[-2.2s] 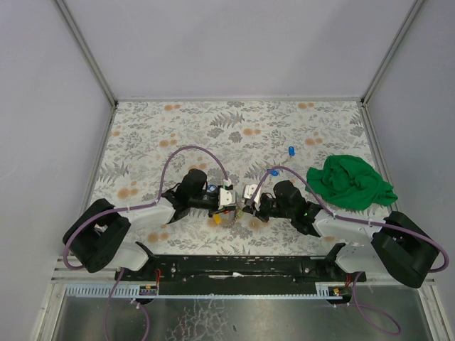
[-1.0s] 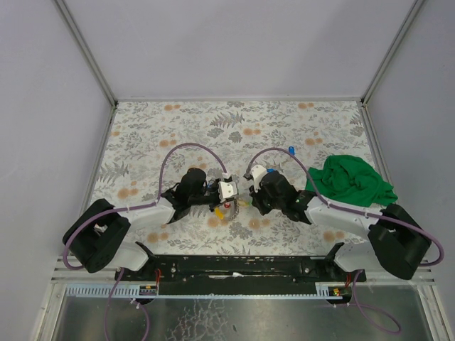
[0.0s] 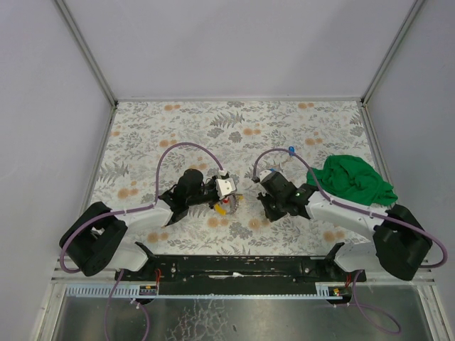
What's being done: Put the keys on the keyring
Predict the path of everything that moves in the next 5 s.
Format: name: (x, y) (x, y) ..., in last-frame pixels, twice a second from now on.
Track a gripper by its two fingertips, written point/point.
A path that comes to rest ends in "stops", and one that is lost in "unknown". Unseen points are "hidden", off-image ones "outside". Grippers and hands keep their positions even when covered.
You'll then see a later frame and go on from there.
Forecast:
keyring with coloured tags: (227, 205) (227, 205) (227, 205) (227, 205) (227, 205) (227, 205) (227, 205) (227, 209) (227, 212) stops
green-tagged key: hidden hidden hidden (264, 201) (261, 201) (260, 201) (260, 200) (254, 201) (247, 202) (242, 202) (240, 202)
green-tagged key: (239, 197) (239, 197) (238, 197) (238, 197) (237, 197) (237, 197) (237, 197) (237, 202) (238, 208) (238, 212) (238, 213)
robot's left gripper: (233, 192)/(233, 192) (233, 192)/(233, 192) (233, 192)/(233, 192) (232, 192)/(232, 192) (232, 192)/(232, 192) (232, 192)/(232, 192) (232, 192)/(232, 192) (234, 197)/(234, 197) (235, 205)/(235, 205) stops
robot's right gripper: (268, 215)/(268, 215) (256, 199)/(256, 199) (255, 198)/(255, 198) (250, 193)/(254, 191) (254, 202)/(257, 200) (253, 201)/(255, 199) (255, 199)/(255, 199) (253, 198)/(253, 198) (248, 209)/(248, 209) (244, 206)/(244, 206) (242, 208)/(242, 208)

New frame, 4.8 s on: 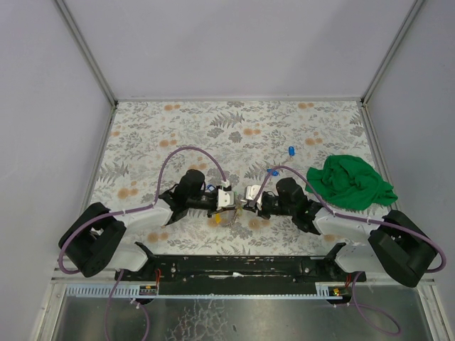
green-tagged key: (241, 202) (240, 202) (239, 202) (238, 201) (237, 200) (237, 200) (235, 200) (233, 198) (229, 195) (228, 190) (226, 188)
robot's left gripper: (236, 208)/(236, 208) (236, 209)/(236, 209) (236, 209)/(236, 209) (236, 210)/(236, 210) (237, 212)/(237, 212) (237, 214)/(237, 214) (237, 215)/(237, 215) (236, 212)/(236, 212) (233, 211)/(233, 211) (230, 204)/(230, 204) (231, 195)/(231, 195)
robot's right gripper: (243, 207)/(243, 207) (242, 209)/(242, 209) (242, 210)/(242, 210) (241, 211)/(241, 211) (241, 211)/(241, 211) (241, 212)/(241, 212) (240, 212)/(240, 212) (239, 210)/(239, 210) (237, 209)/(237, 209) (244, 211)/(244, 211) (263, 216)/(263, 216)

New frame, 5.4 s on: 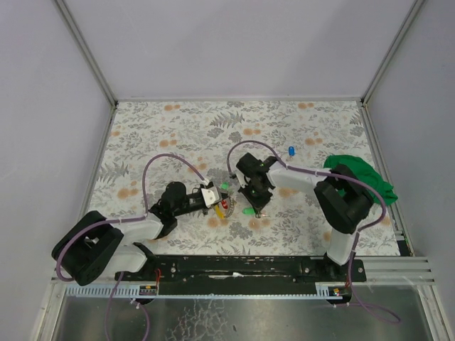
keyring with coloured tags: (225, 206) (226, 205) (226, 205) (226, 205) (226, 205) (226, 205) (226, 205) (226, 205) (228, 208) (229, 212) (229, 215)
green-tagged key: (253, 212) (248, 207) (246, 203) (246, 202) (247, 202) (247, 202) (247, 202) (246, 202) hidden hidden hidden
robot's left gripper: (229, 195)/(229, 195) (228, 195)/(228, 195) (227, 193)/(227, 193) (227, 193)/(227, 193) (227, 193)/(227, 193) (227, 193)/(227, 193) (227, 193)/(227, 193) (227, 193)/(227, 193) (228, 197)/(228, 197) (232, 204)/(232, 204) (235, 210)/(235, 210)
robot's right gripper: (257, 212)/(257, 212) (252, 204)/(256, 201) (251, 207)/(255, 203) (252, 209)/(257, 204) (250, 205)/(253, 203) (249, 204)/(250, 203) (250, 205)/(251, 204) (250, 204)/(250, 204) (249, 199)/(249, 199) (249, 202)/(249, 202) (246, 209)/(246, 209)

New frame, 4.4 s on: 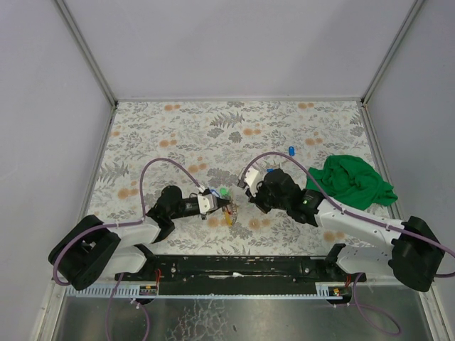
keyring with coloured tags: (229, 212) (229, 214) (229, 217) (230, 220) stops
green-tagged key: (224, 193) (225, 195) (226, 198) (227, 200) stops
robot's left gripper: (231, 202)/(231, 202) (234, 208)/(234, 208) (236, 211)/(236, 211) stops
robot's right gripper: (250, 199)/(250, 199) (247, 208)/(247, 208) (244, 212)/(244, 212) stops

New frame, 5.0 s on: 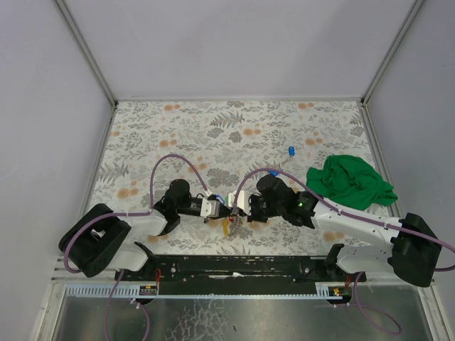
robot's left gripper: (237, 214)/(237, 214) (237, 214)/(237, 214) (237, 215)/(237, 215) (237, 215)/(237, 215) (237, 215)/(237, 215) (237, 214)/(237, 214) (237, 212)/(237, 212) (238, 210)/(238, 210) (234, 208)/(234, 208) stops

